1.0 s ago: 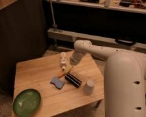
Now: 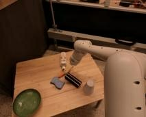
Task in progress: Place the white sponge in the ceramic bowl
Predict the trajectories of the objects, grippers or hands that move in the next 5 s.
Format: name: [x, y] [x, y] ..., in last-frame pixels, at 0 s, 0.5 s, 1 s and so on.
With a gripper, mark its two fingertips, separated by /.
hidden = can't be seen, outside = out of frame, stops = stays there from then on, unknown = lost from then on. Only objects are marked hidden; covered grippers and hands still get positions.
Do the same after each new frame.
blue-gray sponge: [58, 83] [58, 83] [58, 83] [58, 83] [58, 83] [58, 83] [58, 83] [57, 83] [56, 84] [56, 80] [46, 86]
robot's right gripper: [65, 72]/[73, 64] [65, 72]/[73, 64] [63, 72]/[72, 64] [55, 77]/[64, 65] [53, 80]/[61, 68] [52, 85]/[59, 73] [52, 88]/[59, 77] [52, 89]/[58, 78] [54, 85]/[57, 81] [55, 79]/[56, 79] [46, 84]/[47, 83]

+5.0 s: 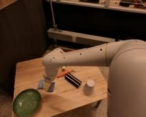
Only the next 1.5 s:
blue-gray sponge: [46, 86] [32, 95] [30, 97] [28, 99]
robot's right gripper: [46, 84]/[47, 83] [32, 94]/[33, 91] [26, 103]/[28, 89] [24, 108]/[25, 92]

